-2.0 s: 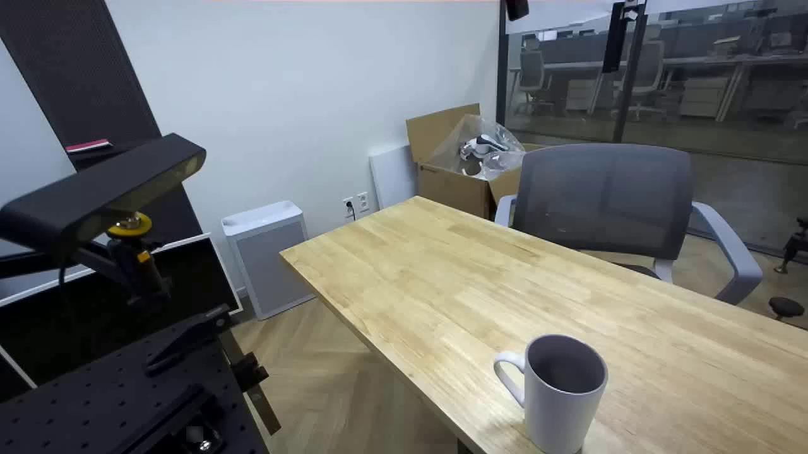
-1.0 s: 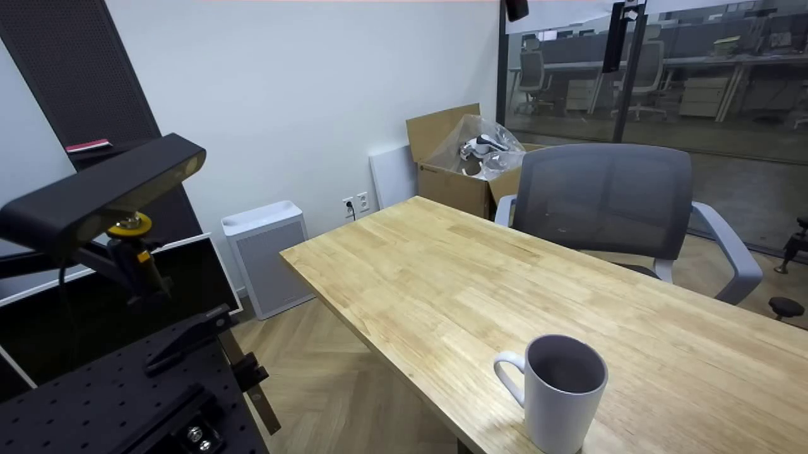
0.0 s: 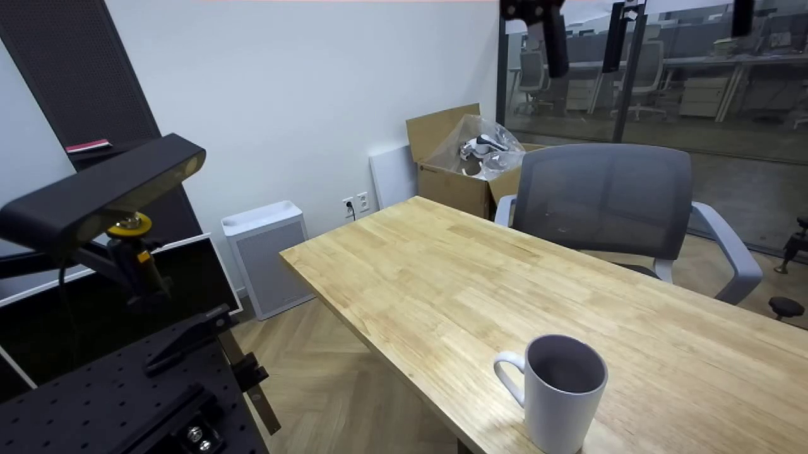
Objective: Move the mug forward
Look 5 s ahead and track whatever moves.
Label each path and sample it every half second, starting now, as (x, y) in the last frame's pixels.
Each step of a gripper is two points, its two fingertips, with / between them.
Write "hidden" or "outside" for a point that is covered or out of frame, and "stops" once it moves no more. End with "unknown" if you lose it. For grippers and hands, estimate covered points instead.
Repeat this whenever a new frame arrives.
gripper: (739, 31)/(571, 71) (770, 184)/(603, 180) (773, 233)/(622, 218) (756, 251)/(622, 228) (727, 289)/(606, 256) (724, 331)/(605, 289) (721, 344)/(605, 300) (705, 338)/(596, 298) (706, 339)/(596, 299) (683, 358)/(581, 314) (665, 412)/(568, 358)

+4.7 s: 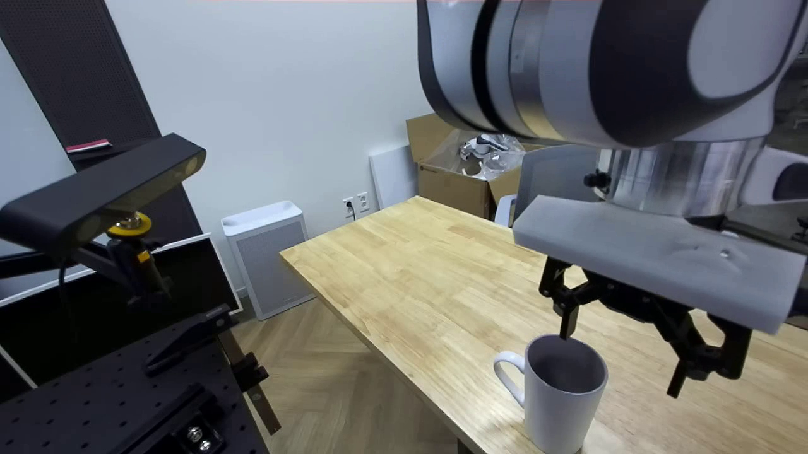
white mug: (557, 393) (557, 393) (557, 393) (557, 393) (558, 396) (562, 403) (568, 403) (579, 390) (590, 372) (600, 359) (620, 352)
gripper: (671, 387)/(572, 337) (665, 419)/(570, 365) (658, 422)/(567, 370) (650, 432)/(562, 379) (628, 436)/(576, 403) (610, 428)/(601, 422) (612, 428)/(603, 423) (625, 413)/(616, 408) (635, 387)/(626, 382) (643, 375)/(634, 370) (667, 365)/(658, 361)

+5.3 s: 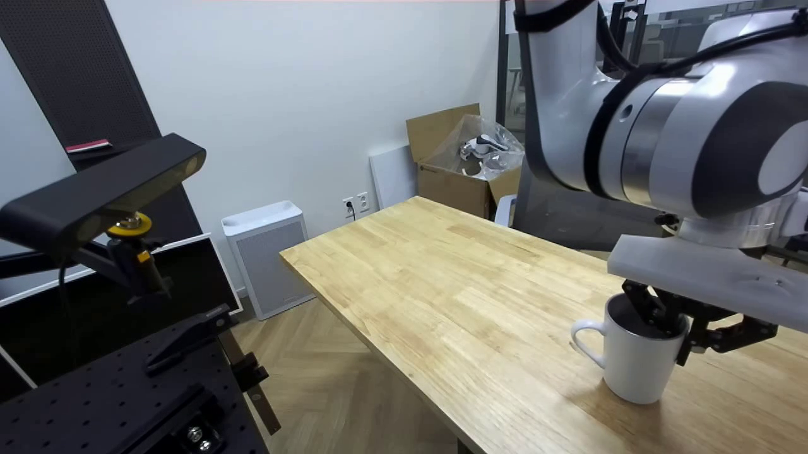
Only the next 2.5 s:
gripper: (681, 361)/(672, 357) (666, 353)/(658, 350) (675, 359)/(650, 348) (698, 367)/(632, 339) (725, 315)/(639, 291) (743, 254)/(650, 240)

